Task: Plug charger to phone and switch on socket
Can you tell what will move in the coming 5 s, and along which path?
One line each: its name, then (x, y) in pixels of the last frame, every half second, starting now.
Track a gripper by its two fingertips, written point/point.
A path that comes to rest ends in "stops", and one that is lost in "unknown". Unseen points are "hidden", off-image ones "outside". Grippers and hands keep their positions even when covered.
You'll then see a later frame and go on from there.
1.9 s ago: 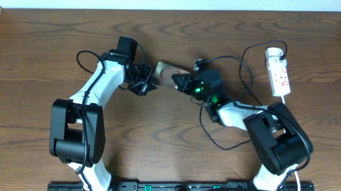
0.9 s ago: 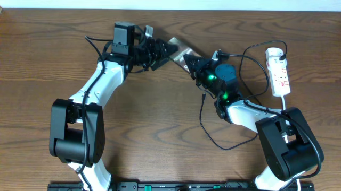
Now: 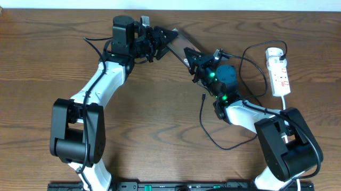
Galaxy smartphone: (182, 49) (179, 48) (177, 47) (176, 47) (176, 49) (175, 52) (164, 50) (153, 48) (144, 46) stops
robot's left gripper: (173, 42)/(177, 33) (173, 38)/(176, 31) (173, 35)/(175, 30) (173, 33)/(174, 33) (173, 34)/(173, 33) (172, 40)/(172, 39) (157, 37)/(157, 36) (142, 34)/(142, 33) (137, 34)/(138, 33) stops
robot's right gripper: (184, 50)/(184, 51) (179, 51)/(178, 51) (178, 49)/(178, 50) (178, 48)/(178, 49) (170, 51)/(169, 55) (177, 42)/(174, 54) (183, 54)/(189, 65) (187, 61)/(205, 70) (188, 79)/(211, 83) (199, 91)/(206, 92) (202, 97)/(206, 98)

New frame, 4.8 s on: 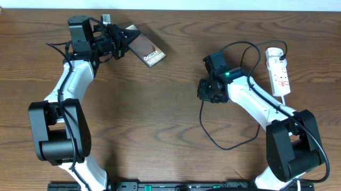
black charger cable: (254, 97) (254, 97) (254, 97) (253, 96) (253, 95) (253, 94) (253, 94) (253, 94) (252, 94) (252, 92) (249, 87)
robot's right gripper: (201, 96)/(206, 97) (201, 99)/(205, 100) (199, 99)/(204, 100) (197, 96)/(197, 96) (207, 88)/(207, 88) (206, 94)/(207, 93) (208, 99)/(213, 98) (206, 99)/(213, 99) (206, 95)/(206, 95) (203, 85)/(203, 85) (189, 77)/(189, 77)

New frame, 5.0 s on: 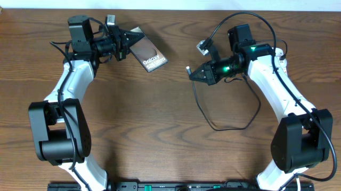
black charger cable: (249, 87) (246, 89) (243, 89) (240, 91) (239, 92) stops
robot's right gripper: (189, 77)/(189, 77) (183, 77)/(183, 77) (173, 79)/(173, 79) (166, 82)/(166, 82) (162, 83)/(162, 83) (161, 84)/(161, 84) (160, 84)/(160, 84) (160, 83)/(160, 83) (160, 83)/(160, 83) (160, 81)/(160, 81) (160, 80)/(160, 80)

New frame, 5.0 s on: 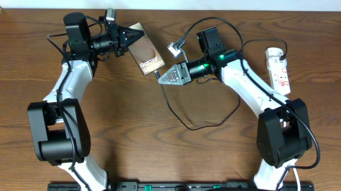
Galaxy smartphone: (144, 49) (143, 49) (144, 49) (145, 49) (147, 49) (148, 49) (152, 53) (157, 59) (163, 58) (170, 56) (174, 69)
robot's left gripper: (143, 35)/(143, 34) (143, 35)/(143, 35) (145, 35)/(145, 35) (145, 36)/(145, 36) (149, 35)/(149, 35) (149, 35)/(149, 34) (157, 40)/(157, 40) (159, 46)/(160, 46) (169, 47)/(170, 47) (175, 37)/(175, 36) (181, 60)/(181, 60)
robot's right gripper: (160, 80)/(160, 80) (159, 80)/(159, 80) (159, 79)/(159, 79) (159, 78)/(159, 78) (158, 76)/(158, 76) (158, 75)/(158, 75) (163, 71)/(167, 71) (189, 62)/(197, 64) (201, 62)/(212, 63) (210, 62)/(221, 64) (211, 62)/(222, 64)

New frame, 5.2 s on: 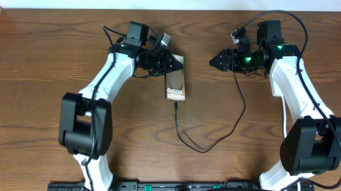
Galaxy smartphone: (175, 78) (173, 83) (173, 87) (173, 90) stops
black charger cable: (243, 99) (245, 100) (245, 101) (246, 101) (247, 102) stops
robot's left gripper: (181, 67)/(181, 67) (179, 73)/(179, 73) (179, 80)/(180, 80) (178, 81)/(179, 81) (178, 81)/(179, 81) (177, 81)/(180, 81) (176, 82)/(180, 81) (172, 84)/(178, 82) (168, 83)/(177, 81) (164, 83)/(173, 82) (161, 83)/(170, 82)

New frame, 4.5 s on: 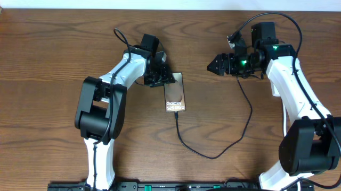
robot's left gripper: (164, 83)/(173, 82) (161, 83)/(170, 82) (146, 67)/(159, 66) (128, 54)/(146, 51) (125, 55)/(149, 52) stops
robot's right gripper: (208, 68)/(224, 70) (208, 69)/(224, 70) (208, 67)/(223, 68) (218, 52)/(234, 51) (283, 51)/(304, 59) (307, 63)/(325, 76) (301, 66)/(320, 78) (301, 66)/(320, 76) (298, 68)/(318, 77) (300, 65)/(320, 73) (293, 66)/(312, 72)

